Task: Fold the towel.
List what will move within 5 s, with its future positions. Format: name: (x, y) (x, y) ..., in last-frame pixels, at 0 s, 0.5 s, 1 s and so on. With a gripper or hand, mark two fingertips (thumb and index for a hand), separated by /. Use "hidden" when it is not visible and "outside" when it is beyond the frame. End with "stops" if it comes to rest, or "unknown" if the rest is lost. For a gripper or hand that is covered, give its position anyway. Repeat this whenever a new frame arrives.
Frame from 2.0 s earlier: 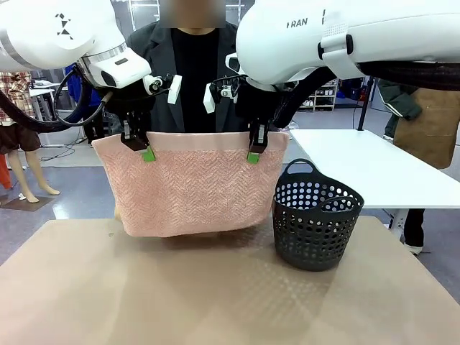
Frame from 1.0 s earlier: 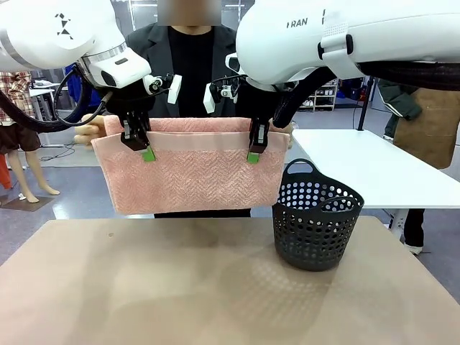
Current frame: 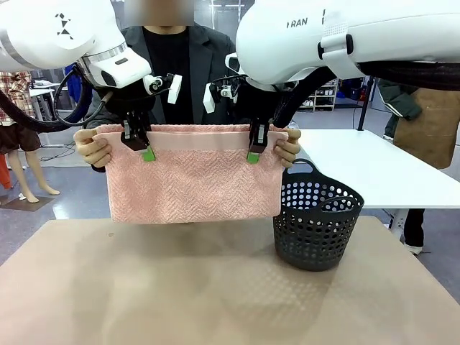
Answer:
pink towel: (193, 174) (193, 172) (196, 163) (196, 166) (183, 214) (179, 250) (180, 260) (193, 258) (216, 257) (215, 267) (213, 277)
hand on the left: (103, 129)/(101, 135) (103, 129)/(101, 134) (103, 123)/(109, 132) (103, 131)/(113, 143) (102, 194)/(101, 206) (121, 236)/(106, 242) (143, 232)/(125, 236) (178, 221)/(167, 230) (225, 219)/(223, 234) (231, 224)/(227, 239) (229, 225)/(229, 236)
hand on the right: (281, 130)/(277, 142) (282, 129)/(277, 141) (290, 122)/(279, 132) (290, 129)/(277, 138) (258, 189)/(259, 202) (242, 225)/(252, 236) (238, 233)/(250, 241) (242, 230)/(248, 238) (250, 224)/(249, 232) (262, 211)/(263, 217) (270, 204)/(274, 210)
robot's left gripper: (151, 159)/(152, 158) (150, 163)/(153, 153) (145, 159)/(150, 146) (126, 129)/(129, 108) (41, 82)/(28, 61) outside outside stops
robot's right gripper: (251, 161)/(251, 162) (252, 157)/(252, 165) (256, 142)/(255, 160) (279, 90)/(275, 115) (362, 65)/(345, 90) (422, 110)/(390, 133) (421, 117)/(388, 138) stops

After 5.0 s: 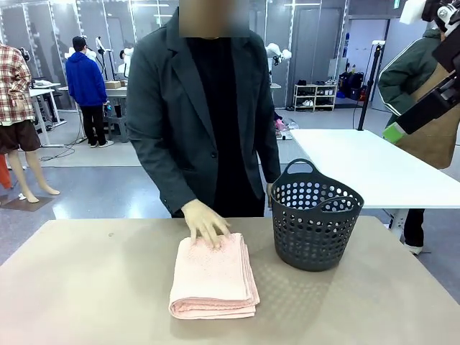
black perforated basket: (316, 219) (316, 219) (315, 218) (351, 169) (347, 143) (350, 134) stops
hand on the left: (229, 225)/(229, 236) (227, 201)/(226, 206) (246, 197)/(247, 201) (241, 216)/(237, 224) (284, 197)/(276, 205) (299, 194)/(289, 202) (295, 196)/(284, 203) (286, 198)/(276, 205) (276, 203)/(265, 210) (265, 208)/(254, 216) (269, 192)/(259, 200)
hand on the right: (270, 204)/(274, 210) (274, 191)/(280, 197) (304, 165)/(296, 168) (323, 140)/(319, 145) (325, 122)/(324, 131) (323, 118)/(324, 130) (312, 141)/(310, 149) outside outside outside outside
robot's left gripper: outside outside outside outside outside outside (9, 133)/outside (77, 171)/(59, 169) (126, 218)/(103, 226) (161, 223)/(139, 242) (175, 233)/(155, 254)

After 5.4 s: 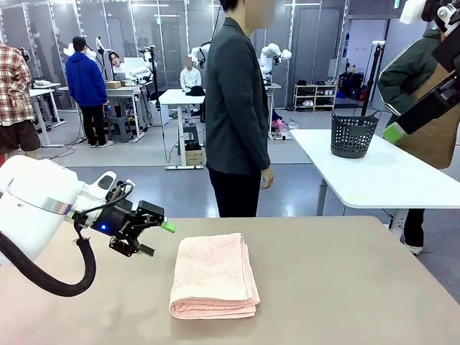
pink towel: (213, 277) (213, 277) (213, 277) (217, 277) (221, 277) (224, 277) (226, 277) (223, 276) (189, 269) (145, 266) (107, 268)
hand on the left: (272, 180)/(264, 188) (265, 188)/(255, 196) (270, 190)/(259, 197) (272, 191)/(261, 198) stops
robot's left gripper: (174, 231)/(154, 252) (174, 238)/(155, 259) (184, 255)/(166, 277) (195, 256)/(179, 278) (198, 266)/(192, 274) (197, 268)/(194, 272) (198, 270)/(197, 272) (197, 269)/(196, 272) (169, 255)/(168, 257) (107, 244)/(106, 246) (64, 252)/(63, 254)

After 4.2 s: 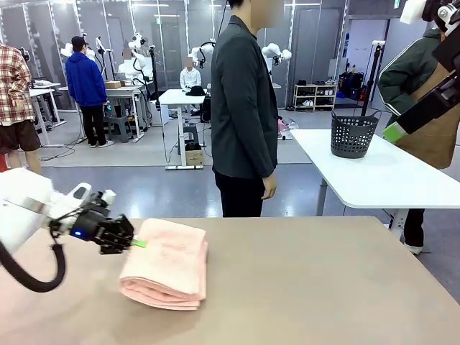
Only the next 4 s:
pink towel: (167, 265) (130, 267) (93, 269) (70, 272) stops
robot's left gripper: (146, 248)/(145, 250) (86, 245)/(84, 247) (53, 257)/(51, 259) (49, 254)/(38, 266) (45, 247)/(30, 260) (43, 230)/(26, 246) stops

